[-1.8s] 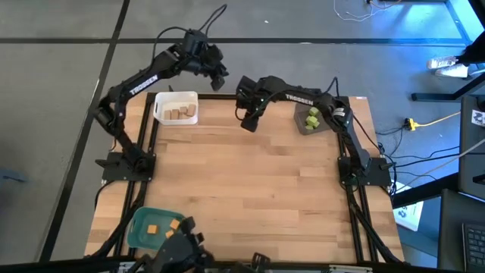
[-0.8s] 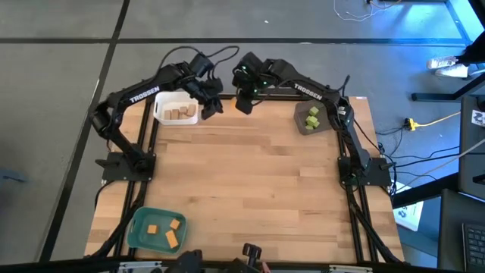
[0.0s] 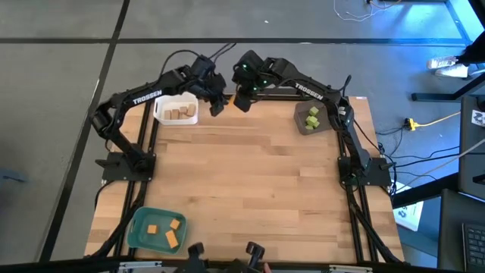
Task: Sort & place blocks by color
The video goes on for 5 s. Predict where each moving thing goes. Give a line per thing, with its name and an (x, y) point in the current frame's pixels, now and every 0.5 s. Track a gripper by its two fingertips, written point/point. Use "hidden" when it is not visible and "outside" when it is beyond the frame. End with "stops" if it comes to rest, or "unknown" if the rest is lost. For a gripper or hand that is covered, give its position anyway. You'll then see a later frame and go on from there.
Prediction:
orange wedge block: (233, 100) hidden hidden (238, 107) stops
robot's left gripper: (227, 100)/(229, 104) (231, 98)/(233, 104) (232, 102)/(233, 107) (221, 101)/(222, 106) (220, 98)/(221, 103) (223, 102)/(224, 108) (226, 104)/(227, 110) (222, 103)/(223, 109) (215, 104)/(216, 110) (214, 109)/(214, 114) (215, 107)/(213, 116)

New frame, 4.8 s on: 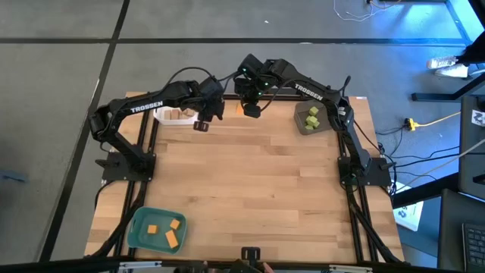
robot's left gripper: (215, 108)/(214, 115) (213, 103)/(211, 113) (221, 98)/(217, 108) (226, 92)/(224, 103) (231, 102)/(233, 111) (233, 96)/(235, 105) stops

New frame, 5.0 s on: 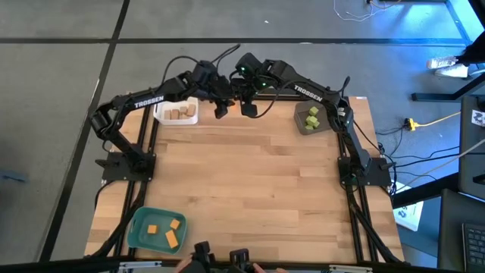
robot's left gripper: (232, 94)/(235, 103) (234, 96)/(236, 106) (232, 94)/(235, 103) (232, 94)/(235, 102) (232, 95)/(234, 101) (229, 97)/(229, 104) (233, 105)/(232, 111) (234, 102)/(233, 109) (233, 102)/(232, 108) (233, 99)/(233, 108) (234, 97)/(233, 109)
robot's right gripper: (235, 100)/(235, 100) (235, 100)/(235, 100) (235, 100)/(235, 100) (234, 100)/(234, 100) (235, 100)/(235, 100) (246, 99)/(246, 99) (256, 94)/(256, 94) (260, 96)/(260, 96) (253, 90)/(253, 90) (247, 84)/(247, 84) (246, 83)/(246, 83)

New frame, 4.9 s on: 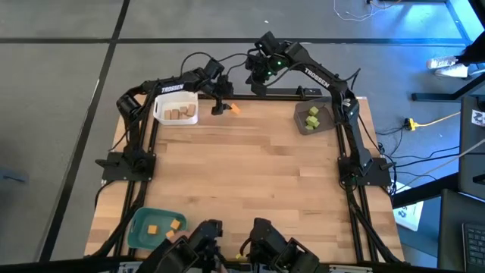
robot's left gripper: (234, 96)/(233, 109) (235, 96)/(233, 108) (234, 102)/(233, 113) (234, 101)/(233, 112) (236, 101)/(234, 113) (234, 100)/(233, 112) (235, 101)/(234, 112) (234, 102)/(233, 111) (234, 103)/(233, 110) (232, 106)/(232, 109) (228, 102)/(228, 102)
robot's right gripper: (246, 83)/(246, 83) (246, 83)/(246, 83) (246, 83)/(246, 83) (246, 83)/(246, 82) (246, 83)/(246, 82) (246, 83)/(246, 82) (246, 83)/(246, 82) (246, 83)/(246, 82) (246, 83)/(246, 82) (246, 83)/(246, 82) (240, 73)/(240, 72)

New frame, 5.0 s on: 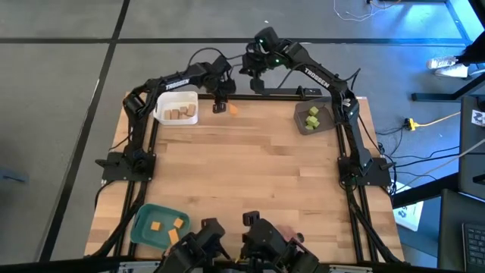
robot's left gripper: (228, 102)/(228, 102) (221, 86)/(221, 86) (213, 76)/(213, 76) (213, 76)/(213, 76) (210, 79)/(210, 79) stops
robot's right gripper: (240, 73)/(240, 72) (249, 88)/(249, 88) (245, 103)/(245, 103) (240, 103)/(241, 99) (232, 110)/(232, 103) (231, 110)/(232, 103) (239, 91)/(243, 89) (236, 103)/(240, 101) (231, 103)/(235, 103) (227, 110)/(230, 108) (227, 104)/(231, 103)

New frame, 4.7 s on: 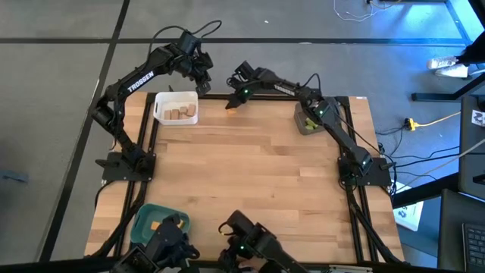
robot's left gripper: (211, 79)/(211, 79) (211, 79)/(211, 79) (211, 79)/(211, 79) (208, 90)/(208, 91) (219, 106)/(219, 106) (232, 102)/(232, 102) (228, 110)/(228, 110) (227, 111)/(227, 111) (223, 109)/(226, 115) (224, 108)/(227, 115) (225, 113)/(228, 120)
robot's right gripper: (226, 108)/(229, 107) (227, 105)/(232, 103) (221, 113)/(224, 112) (230, 94)/(233, 91) (245, 86)/(247, 79) (264, 79)/(265, 70) (271, 77)/(273, 68) stops

